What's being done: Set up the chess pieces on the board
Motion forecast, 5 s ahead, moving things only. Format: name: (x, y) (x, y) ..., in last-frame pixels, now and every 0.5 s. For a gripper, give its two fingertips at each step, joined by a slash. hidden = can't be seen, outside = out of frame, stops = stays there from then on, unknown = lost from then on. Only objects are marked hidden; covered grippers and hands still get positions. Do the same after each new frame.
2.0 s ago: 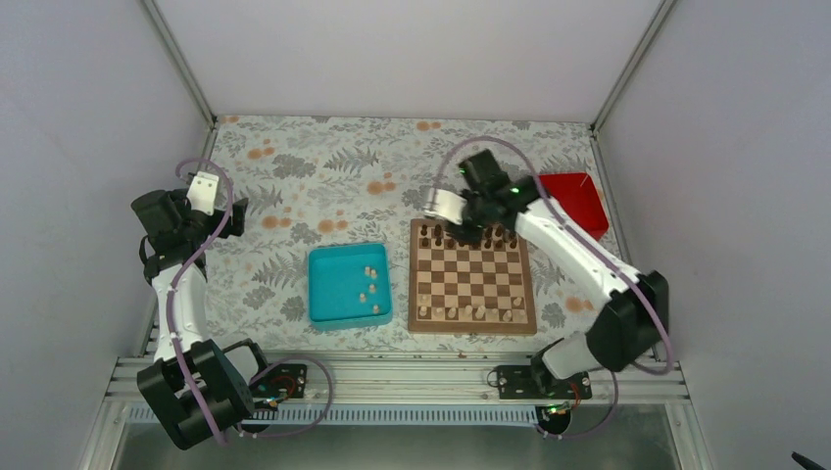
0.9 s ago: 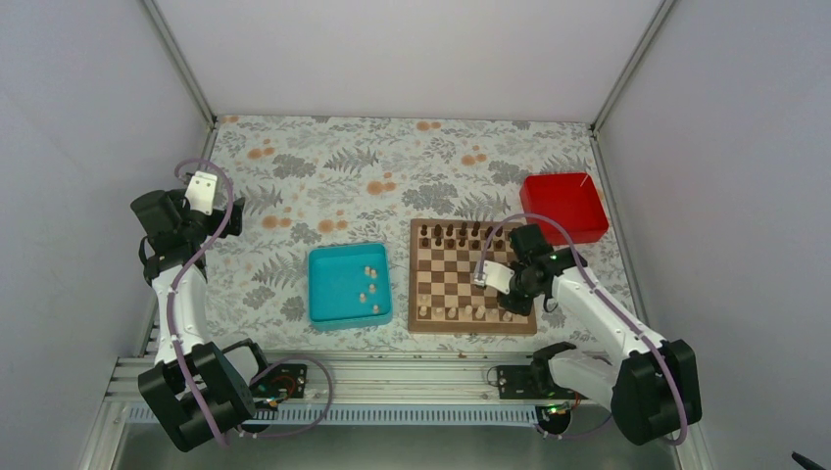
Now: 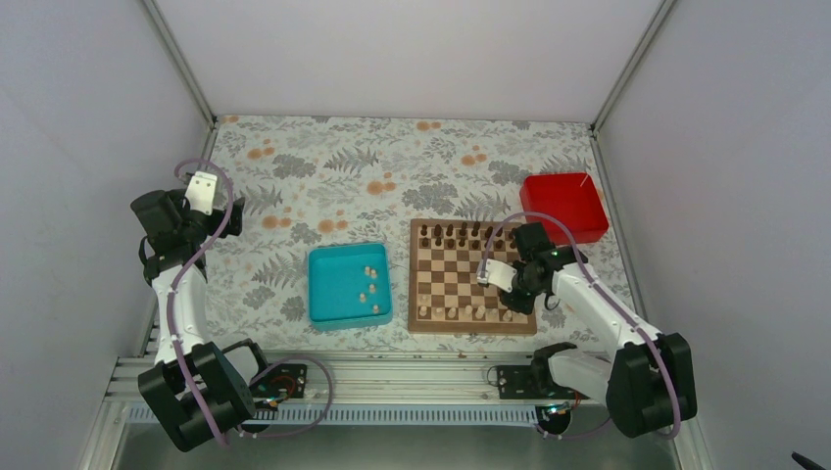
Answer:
robot's right gripper: (503, 300)/(504, 297) (503, 301)/(504, 295) (494, 263)/(499, 246) (402, 262)/(400, 242) (366, 295)/(362, 279) (364, 301)/(360, 288) (361, 297)/(360, 294) (400, 253)/(400, 250) (439, 285)/(439, 282) (437, 296)/(437, 293) (437, 300)/(437, 296)

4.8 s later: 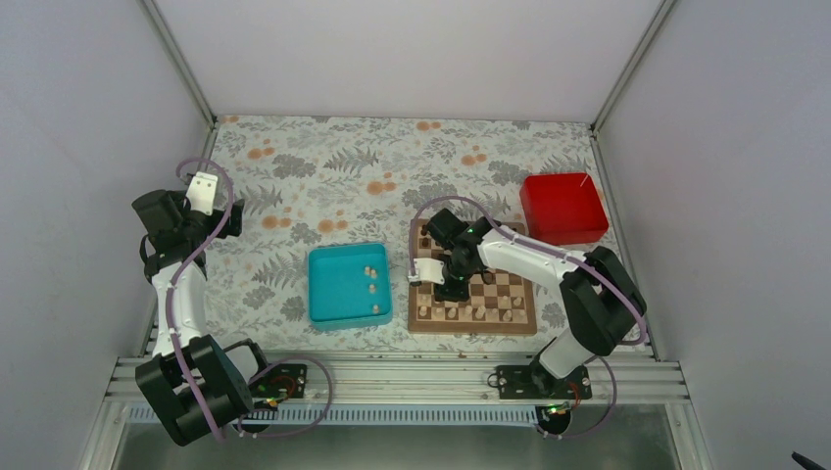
robot's right gripper: (438, 299)/(438, 296) (428, 287)/(428, 273) (377, 285)/(374, 271) (369, 280)/(366, 266) (370, 275)/(368, 262) (370, 269)/(370, 266) (368, 265)/(367, 261) (406, 251)/(406, 247) (455, 287)/(455, 283) (454, 293)/(454, 290) (456, 294)/(456, 291)

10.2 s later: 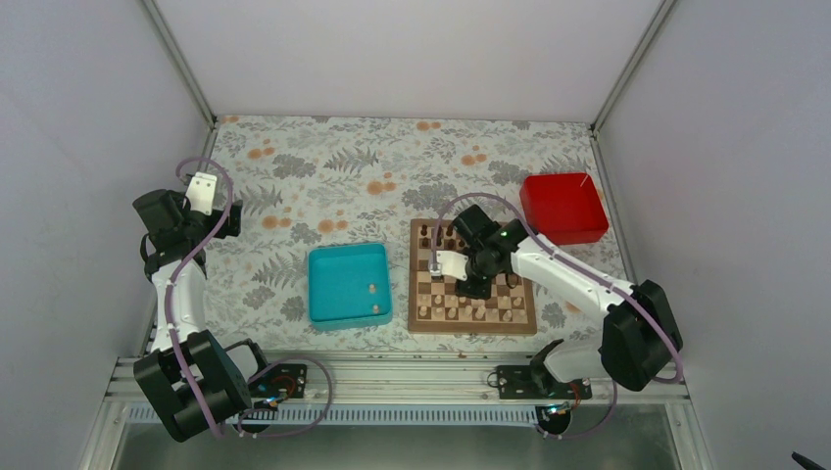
robot's left gripper: (196, 193)/(240, 203) (196, 193)/(240, 203) (196, 193)/(240, 203) (196, 193)/(240, 203) (196, 193)/(239, 203) (196, 193)/(239, 203) (196, 193)/(240, 203) (197, 193)/(241, 203) (198, 194)/(241, 204) (205, 202)/(245, 210) (208, 205)/(247, 213)
robot's right gripper: (459, 294)/(460, 282) (462, 300)/(464, 288) (462, 297)/(462, 291) (464, 296)/(465, 291) (465, 301)/(465, 296) (464, 303)/(465, 292) (439, 279)/(440, 263) (384, 283)/(382, 268) (370, 283)/(367, 269) (373, 292)/(370, 280) (370, 292)/(370, 289)

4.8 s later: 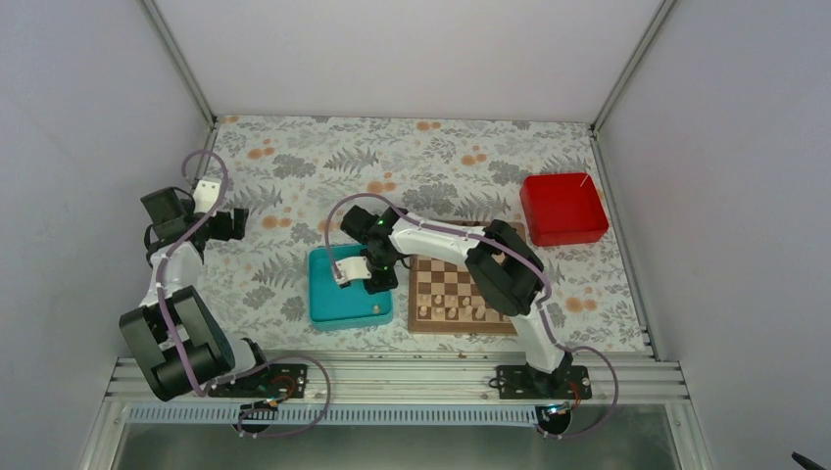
teal square tray: (349, 284) (349, 284) (349, 284) (349, 284) (349, 284) (349, 284) (349, 284) (349, 285) (348, 284) (338, 268) (338, 252)
robot's left gripper: (207, 204)/(247, 212) (207, 203)/(246, 211) (203, 198)/(244, 207) (204, 194)/(245, 204) (202, 193)/(244, 203) (203, 194)/(245, 204) (218, 191)/(257, 204) (270, 182)/(279, 190) (290, 202)/(290, 202) (302, 223)/(302, 223) (301, 237)/(301, 237)
robot's right gripper: (371, 293)/(370, 288) (371, 276)/(370, 272) (459, 247)/(460, 244) (476, 293)/(477, 290) (476, 298)/(476, 295) (475, 299)/(476, 293) (461, 262)/(464, 244) (407, 324)/(407, 323) (386, 323)/(386, 323) (375, 299)/(375, 298) (383, 262)/(383, 261)

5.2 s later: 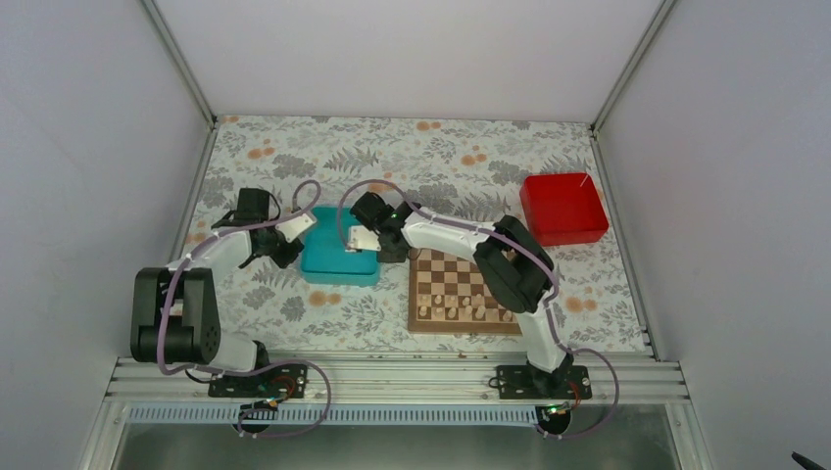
robot's left gripper: (303, 248)/(303, 248) (290, 254)/(301, 268) (231, 207)/(265, 233) (205, 201)/(245, 218) (197, 210)/(238, 224) (200, 214)/(239, 227) (199, 218)/(238, 231) (196, 220)/(236, 233) (196, 223)/(236, 236) (197, 223)/(237, 236) (201, 218)/(241, 229)
robot's right gripper: (387, 246)/(387, 245) (352, 215)/(353, 206) (347, 222)/(350, 201) (350, 236)/(353, 212) (352, 237)/(354, 214) (356, 234)/(358, 212) (357, 228)/(358, 218) (358, 235)/(360, 222) (361, 233)/(362, 228) (368, 223)/(369, 218) (477, 245)/(478, 240)

